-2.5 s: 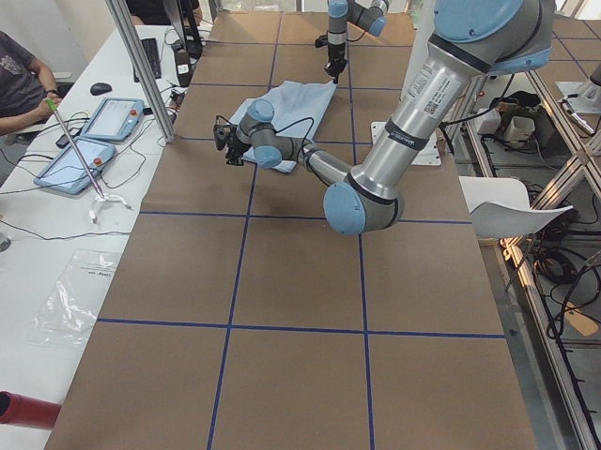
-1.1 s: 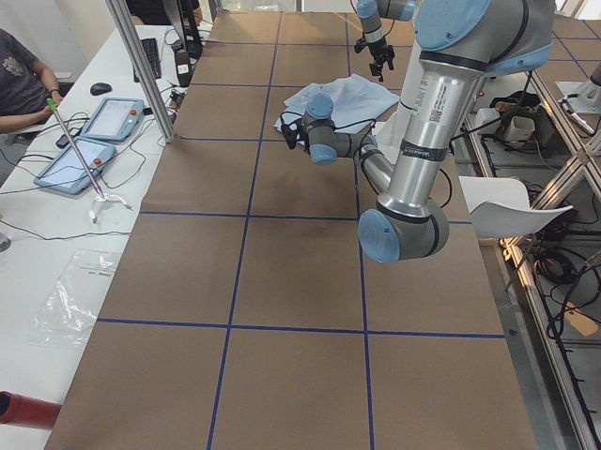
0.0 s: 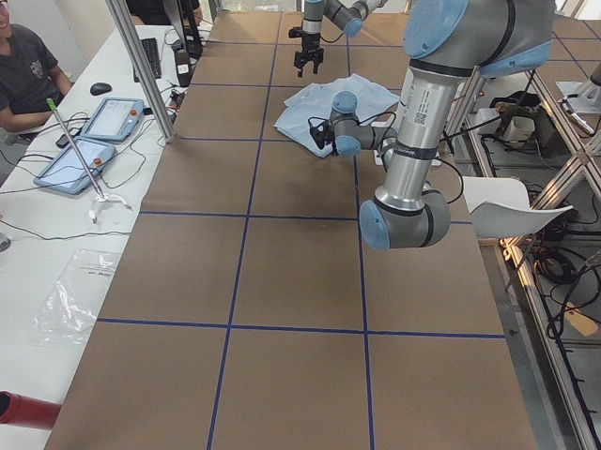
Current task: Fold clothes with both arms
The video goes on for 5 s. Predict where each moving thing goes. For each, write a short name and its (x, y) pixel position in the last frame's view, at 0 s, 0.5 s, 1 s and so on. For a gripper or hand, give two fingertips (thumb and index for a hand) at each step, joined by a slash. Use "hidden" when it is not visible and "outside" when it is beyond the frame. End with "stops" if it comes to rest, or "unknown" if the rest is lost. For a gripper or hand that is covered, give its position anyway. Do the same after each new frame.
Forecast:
light blue shirt: (336, 111) (336, 111) (320, 117) (302, 124) (292, 128) stops
robot's left gripper: (334, 154)/(328, 144) (328, 154)/(324, 146) (309, 151)/(309, 151) (257, 144)/(257, 144) (225, 142)/(225, 142) (218, 145)/(217, 136) (232, 146)/(230, 134) (240, 142)/(238, 130) stops
robot's right gripper: (301, 78)/(315, 74) (297, 80)/(311, 76) (297, 79)/(310, 75) (296, 78)/(310, 75) (295, 79)/(308, 76) (295, 80)/(309, 77) (304, 92)/(318, 88) (325, 110)/(339, 106) (338, 117)/(353, 113) stops

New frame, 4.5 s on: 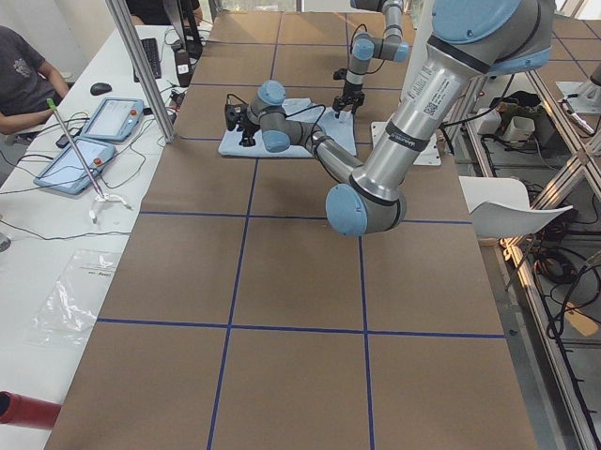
robot's left gripper: (241, 144)/(239, 131) (242, 147)/(239, 134) (242, 147)/(239, 134) (243, 147)/(240, 134) (274, 149)/(271, 137) (329, 149)/(323, 139) (354, 158)/(348, 148) (354, 156)/(350, 151) (351, 146)/(351, 146) (352, 115)/(352, 115) (316, 111)/(316, 111)
robot's right gripper: (338, 118)/(353, 115) (336, 118)/(350, 115) (338, 119)/(347, 117) (342, 118)/(343, 118) (343, 114)/(343, 114) (343, 113)/(343, 113) (343, 113)/(343, 112) (343, 112)/(343, 112) (344, 111)/(344, 111) (346, 96)/(346, 96) (317, 93)/(317, 93)

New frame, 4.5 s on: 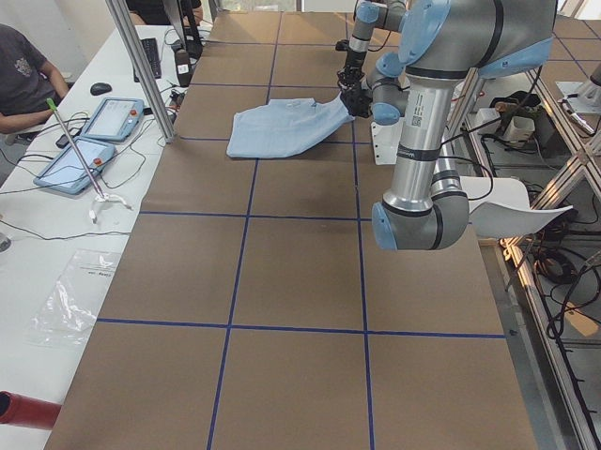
light blue shirt: (285, 127) (279, 129) (273, 130) (269, 131) (266, 130) stops
hand on the left: (52, 111)/(55, 112) (51, 112)/(55, 114) (51, 113)/(55, 115) (51, 114)/(55, 116) (51, 112)/(55, 114) (52, 111)/(55, 112) (52, 110)/(55, 112) (52, 110)/(55, 112) (51, 109)/(55, 112) (50, 99)/(55, 102) (48, 89)/(55, 93)
robot's left gripper: (352, 115)/(352, 115) (316, 111)/(316, 111) (277, 122)/(277, 122) (244, 131)/(244, 130) (228, 142)/(228, 142) (227, 152)/(221, 134) (231, 160)/(227, 140) (235, 187)/(238, 165) (237, 236)/(249, 212) (249, 286)/(265, 259) (262, 287)/(277, 259)
robot's right gripper: (346, 96)/(346, 96) (317, 93)/(317, 93) (281, 98)/(281, 98) (254, 104)/(254, 104) (240, 109)/(242, 108) (228, 103)/(238, 98) (227, 90)/(239, 83) (240, 62)/(247, 55) (254, 36)/(256, 29) (282, 22)/(282, 15) (289, 21)/(289, 14)

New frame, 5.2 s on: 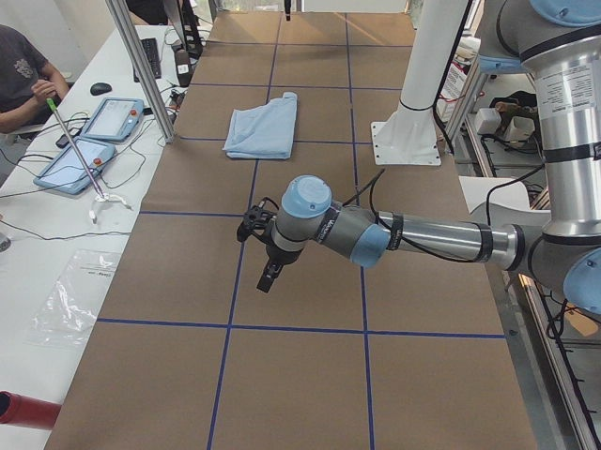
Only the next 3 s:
green-handled grabber stick: (82, 160) (81, 159) (81, 158) (78, 149) (69, 123) (62, 111) (55, 107)
hand on the left: (47, 85)/(54, 89) (49, 89)/(57, 94) (50, 94)/(59, 99) (52, 97)/(60, 102) stops
robot's left gripper: (263, 287)/(279, 259) (268, 289)/(283, 261) (266, 286)/(281, 258) (265, 285)/(280, 257) (265, 283)/(280, 256) (264, 265)/(282, 239) (266, 272)/(282, 245)
robot's right gripper: (289, 21)/(289, 14) (289, 21)/(289, 14) (289, 23)/(289, 16) (288, 23)/(288, 16) (288, 23)/(288, 16) (296, 21)/(295, 14) (304, 18)/(303, 11)

